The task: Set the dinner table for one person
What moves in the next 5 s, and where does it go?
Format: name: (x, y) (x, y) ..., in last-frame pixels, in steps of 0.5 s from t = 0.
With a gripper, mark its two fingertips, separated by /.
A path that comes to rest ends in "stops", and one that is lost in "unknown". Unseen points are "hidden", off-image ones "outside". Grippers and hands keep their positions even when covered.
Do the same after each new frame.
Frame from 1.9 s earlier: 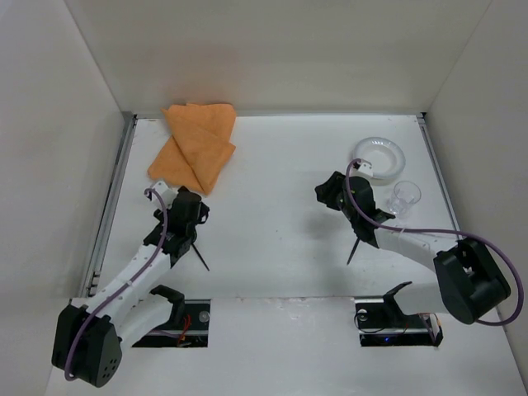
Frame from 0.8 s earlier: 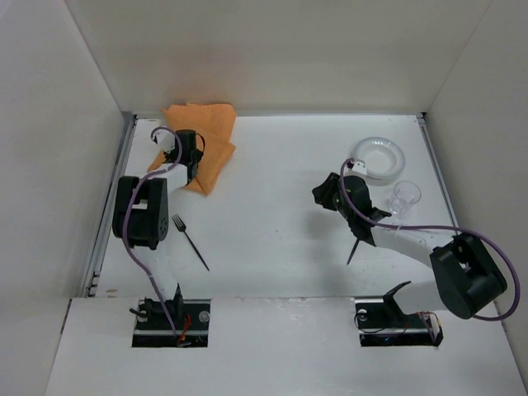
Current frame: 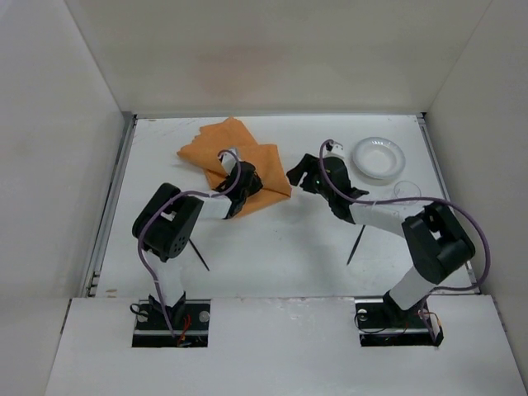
orange cloth placemat: (237, 167) (240, 178) (241, 180) (241, 180) (256, 181) (278, 183) (267, 189) stops
robot's left gripper: (255, 183)/(260, 180) (253, 206)/(257, 204) (219, 219)/(232, 211) (213, 229)/(223, 222) (216, 222)/(219, 220) (207, 220)/(210, 218) (188, 228)/(193, 223) (207, 225)/(217, 220) (223, 225)/(232, 220) (225, 228)/(234, 224) (223, 231)/(232, 228)
robot's right gripper: (288, 173)/(303, 178) (271, 163)/(285, 171) (268, 161)/(277, 167) (274, 171)/(277, 172) (315, 161)/(315, 161) (335, 221)/(335, 221) (336, 218)/(350, 225) (304, 215)/(309, 216) (323, 207)/(336, 213) (313, 222)/(328, 227) (305, 227)/(306, 227)

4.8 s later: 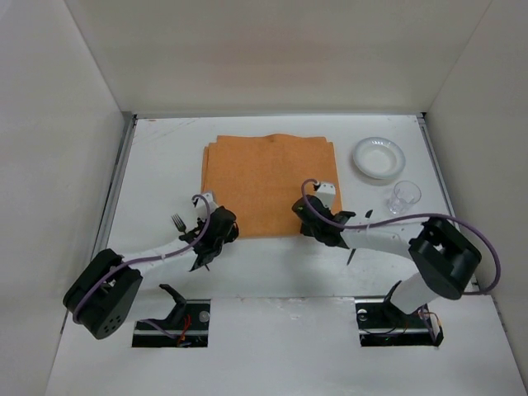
orange cloth placemat: (271, 186) (272, 193) (274, 196) stops
robot's left gripper: (224, 229)/(233, 226) (220, 242)/(229, 239) (221, 243)/(232, 239) (192, 237)/(203, 228) (205, 237)/(209, 234) (207, 241)/(211, 238) (206, 241)/(217, 235) (222, 227)/(234, 222) (226, 223)/(238, 218) stops
robot's right gripper: (306, 224)/(309, 225) (303, 238)/(304, 238) (317, 245)/(319, 246) (307, 239)/(318, 242) (308, 229)/(321, 233) (339, 194)/(352, 204) (345, 178)/(355, 190) (357, 172)/(360, 186) (399, 162)/(399, 164) (422, 199)/(431, 211) (415, 205)/(421, 211)

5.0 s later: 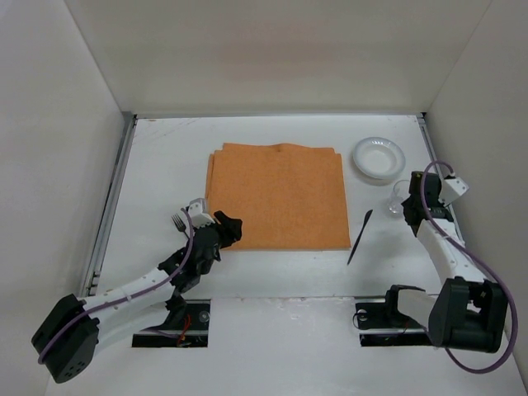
white plate: (379, 158) (379, 158) (379, 158) (379, 158) (379, 158) (379, 158) (379, 158) (379, 158) (378, 157) (373, 151) (330, 149)
clear drinking glass: (403, 197) (401, 198) (393, 192) (359, 159) (320, 161) stops
robot's left gripper: (226, 224)/(240, 219) (228, 223)/(241, 219) (228, 224)/(241, 219) (227, 224)/(240, 220) (227, 224)/(241, 220) (228, 224)/(241, 220) (229, 224)/(242, 220) (235, 219)/(249, 217) (236, 221)/(250, 219) (237, 223)/(251, 221) (224, 215)/(237, 211)
robot's right gripper: (415, 205)/(421, 211) (414, 200)/(422, 209) (418, 203)/(418, 203) (368, 156)/(368, 156) (334, 157)/(334, 158) (328, 158)/(336, 160) (359, 141)/(375, 150) (390, 172)/(397, 186) (386, 171)/(387, 174) (396, 165)/(396, 167) (321, 161)/(323, 162)

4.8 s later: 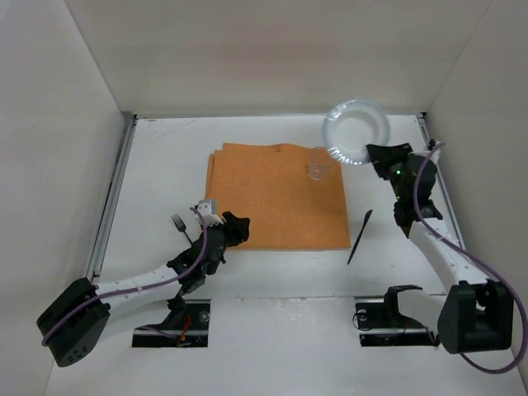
white plate: (356, 132) (287, 179) (269, 195) stops
black knife: (360, 236) (360, 236) (360, 236) (360, 236) (360, 236) (360, 236) (360, 236) (360, 236) (360, 234) (341, 214) (317, 211)
robot's left gripper: (234, 220)/(247, 218) (212, 216)/(225, 211) (210, 220)/(223, 214) (211, 220)/(225, 214) (216, 220)/(230, 216) stops
robot's right gripper: (368, 145)/(369, 147) (285, 192)/(287, 193) (283, 198)/(284, 199) (280, 202)/(289, 208) (318, 204)/(320, 204) (359, 236)/(363, 238) (355, 240)/(360, 242) (355, 242)/(359, 243) (358, 241)/(358, 241) (339, 220)/(340, 220) (306, 218)/(306, 218)

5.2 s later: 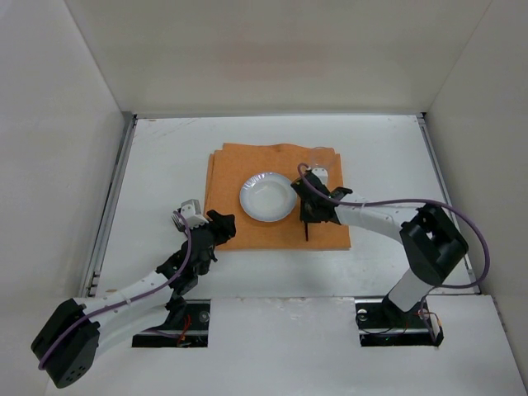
black fork: (191, 242) (191, 242) (191, 242) (191, 242) (191, 242) (190, 242) (190, 237) (198, 215) (232, 203) stops
robot's left gripper: (218, 219)/(232, 214) (218, 219)/(232, 215) (214, 222)/(228, 217) (186, 230)/(196, 222) (185, 247)/(194, 241) (188, 245)/(195, 240) (188, 244)/(191, 242) (201, 207)/(205, 205) (230, 202)/(233, 203) stops
robot's right gripper: (306, 216)/(307, 216) (306, 214)/(307, 214) (300, 200)/(312, 201) (316, 194)/(316, 194) stops

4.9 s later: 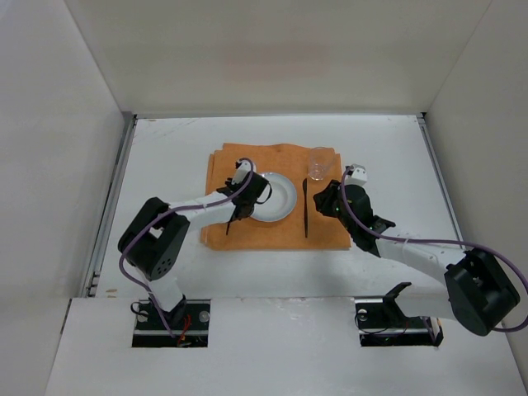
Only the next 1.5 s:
robot's left gripper: (227, 202)/(234, 203) (212, 201)/(222, 200) (170, 223)/(182, 212) (167, 237)/(178, 224)
robot's right gripper: (315, 195)/(319, 196) (317, 193)/(320, 193) (347, 186)/(353, 190) (354, 189)/(362, 196)

